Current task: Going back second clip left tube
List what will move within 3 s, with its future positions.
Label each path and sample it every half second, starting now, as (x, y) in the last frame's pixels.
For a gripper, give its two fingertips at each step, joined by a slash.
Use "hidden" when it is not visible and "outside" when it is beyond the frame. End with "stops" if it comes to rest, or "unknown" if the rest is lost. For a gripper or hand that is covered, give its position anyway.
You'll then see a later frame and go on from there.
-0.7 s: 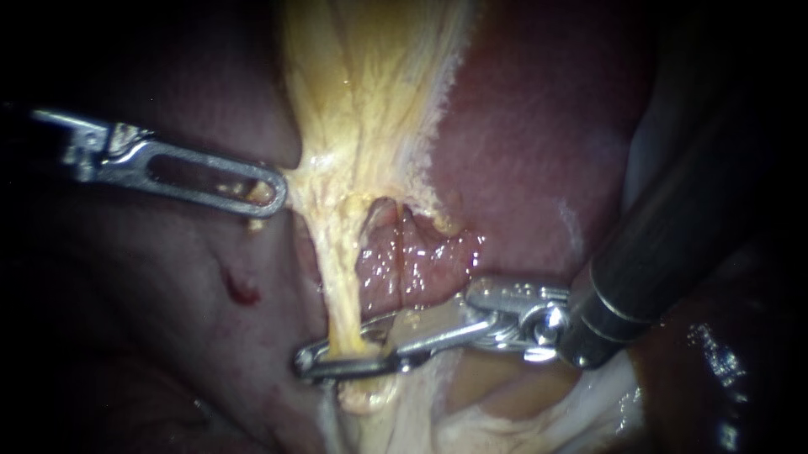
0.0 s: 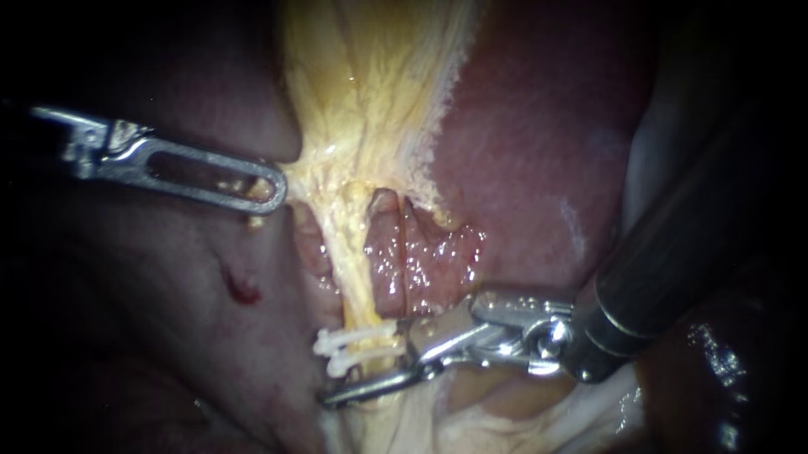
white surgical clip: (356, 335) (351, 328) (350, 318) (350, 319) (350, 319) (358, 319) (367, 318)
white surgical clip: (364, 357) (356, 343) (355, 334) (357, 335) (357, 335) (363, 337) (371, 338)
left gripper: (287, 188)/(283, 194) (287, 188)/(283, 194) (287, 188)/(283, 194) (287, 189)/(283, 195) (289, 190)/(285, 196) (322, 194)/(318, 200) (364, 198)/(359, 204)
right gripper: (321, 335)/(321, 401) (316, 315)/(316, 387) (335, 281)/(330, 356) (422, 244)/(425, 322) (482, 221)/(489, 303) (494, 216)/(502, 300) (496, 216)/(504, 299)

